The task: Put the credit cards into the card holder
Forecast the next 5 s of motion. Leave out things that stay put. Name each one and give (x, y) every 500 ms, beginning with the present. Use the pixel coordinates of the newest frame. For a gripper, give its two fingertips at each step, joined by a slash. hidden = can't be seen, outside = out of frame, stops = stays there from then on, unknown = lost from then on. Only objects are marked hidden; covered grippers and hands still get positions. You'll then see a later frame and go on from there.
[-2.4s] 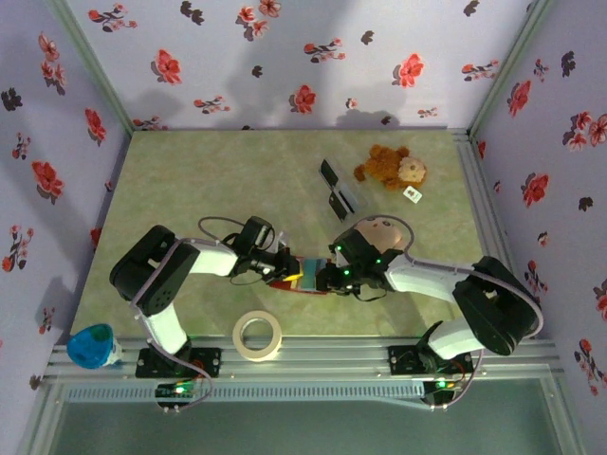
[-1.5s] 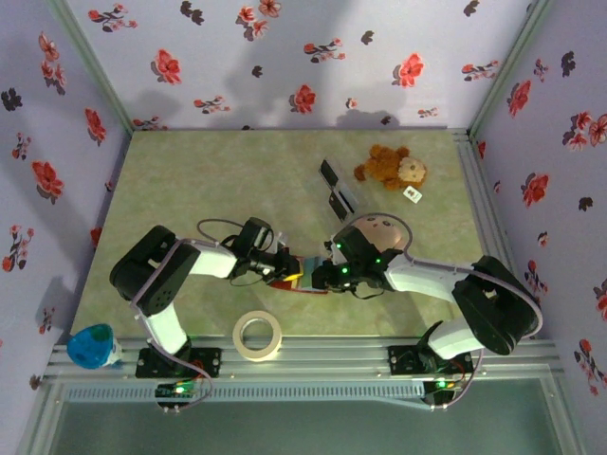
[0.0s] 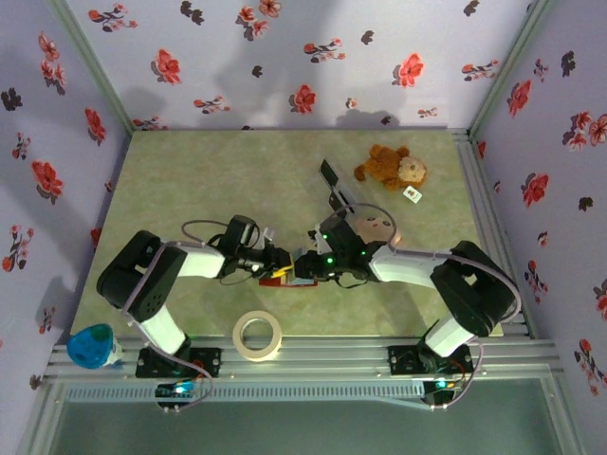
robot's left gripper: (290, 268)/(294, 265) (284, 268)/(291, 261) (266, 257)/(273, 252) (252, 266)/(259, 263) (226, 244)/(237, 237) (225, 248)/(236, 241) (224, 257)/(236, 249) stops
robot's right gripper: (295, 273)/(300, 274) (296, 274)/(297, 274) (297, 275)/(300, 275) (279, 275)/(289, 273) (268, 278)/(280, 275) (316, 201)/(332, 199) (336, 202)/(352, 197) (346, 197)/(363, 187) (346, 203)/(364, 192) stops

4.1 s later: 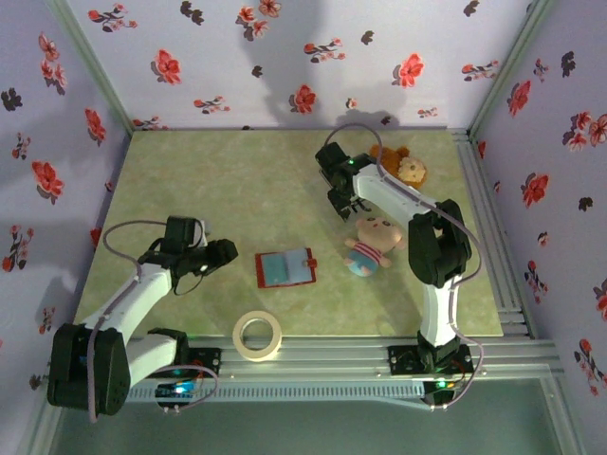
robot's right gripper: (346, 204)/(365, 192) (344, 207)/(367, 190) (345, 204)/(363, 186) (349, 202)/(361, 188) (345, 206)/(354, 198) (353, 204)/(357, 199) (354, 199)/(357, 196) (350, 208)/(359, 197) (357, 201)/(361, 196) (359, 198)/(360, 196) (353, 203)/(361, 194)

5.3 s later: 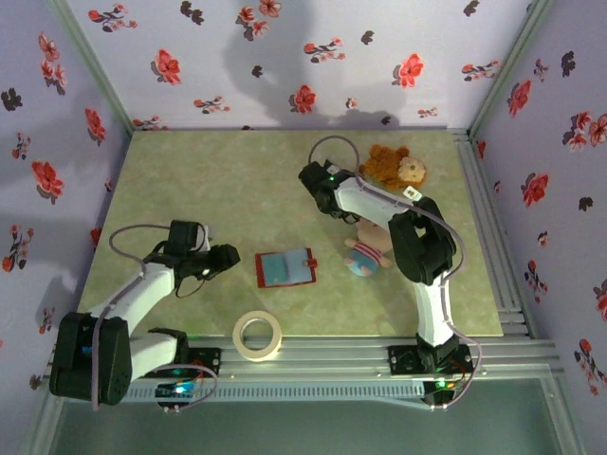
clear stand with cards: (348, 185) (348, 185) (350, 184) hidden (358, 179) stops
robot's right gripper: (353, 203)/(364, 193) (359, 199)/(363, 195) (361, 198)/(361, 198) (357, 207)/(370, 196) (364, 200)/(368, 196) (369, 196)/(374, 191) (366, 197)/(376, 188) (371, 194)/(377, 188) (374, 190)/(375, 189) (369, 191)/(372, 188) (377, 193)/(395, 190)

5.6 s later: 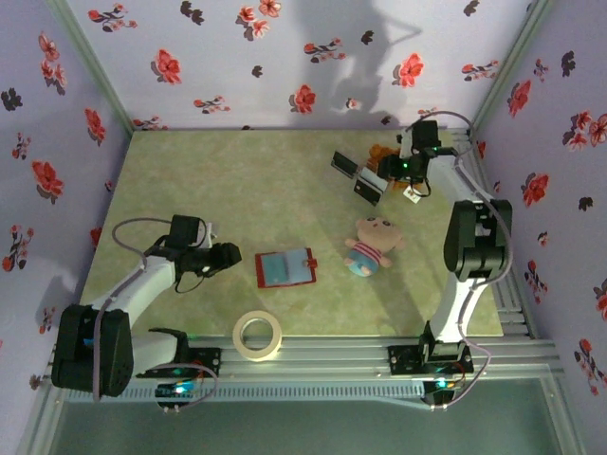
clear stand with cards: (360, 177) (351, 180) (330, 189) (321, 197) (320, 199) (320, 199) (323, 202) stops
white card with black stripe: (373, 182) (359, 191) (332, 200) (320, 210) (318, 212) (317, 213) (322, 217) (319, 214) (253, 241) stops
robot's right gripper: (381, 172)/(397, 175) (360, 179)/(371, 180) (337, 192)/(345, 193) (329, 202)/(337, 204) (325, 210)/(345, 210) (320, 207)/(343, 203) (334, 201)/(348, 196) (338, 201)/(346, 198) (327, 204)/(341, 199) (319, 206)/(340, 199) (328, 208)/(348, 200)

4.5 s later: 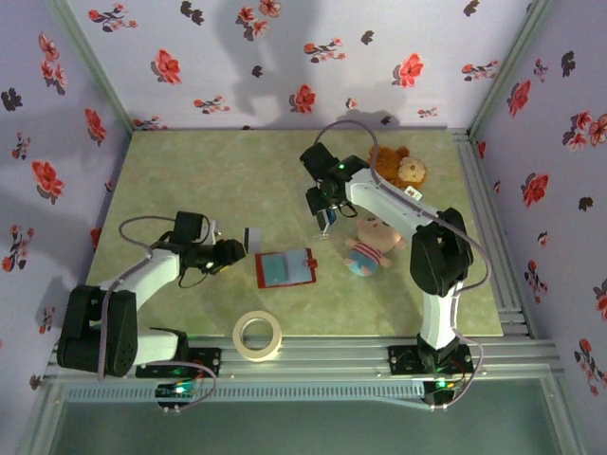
clear stand with cards: (323, 202) (327, 201) (330, 201) (331, 201) (332, 201) (335, 200) (338, 199) stops
robot's right gripper: (319, 206)/(340, 199) (328, 208)/(348, 200) (338, 203)/(347, 199) (340, 202)/(340, 202) (338, 204)/(347, 200) (341, 206)/(352, 201) (352, 200)/(356, 197) (355, 197)/(357, 196) (356, 197)/(356, 197) (344, 207)/(359, 199) (339, 213)/(359, 199)

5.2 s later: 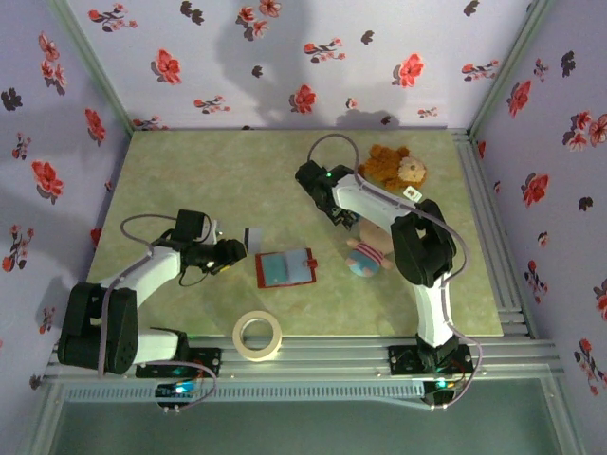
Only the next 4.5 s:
robot's right gripper: (345, 212)/(363, 198) (355, 203)/(361, 198) (352, 206)/(363, 197) (346, 211)/(354, 204) (352, 211)/(359, 205) (358, 206)/(360, 204) (360, 204)/(360, 204) (350, 212)/(362, 201) (357, 209)/(368, 196) (363, 199)/(365, 197)

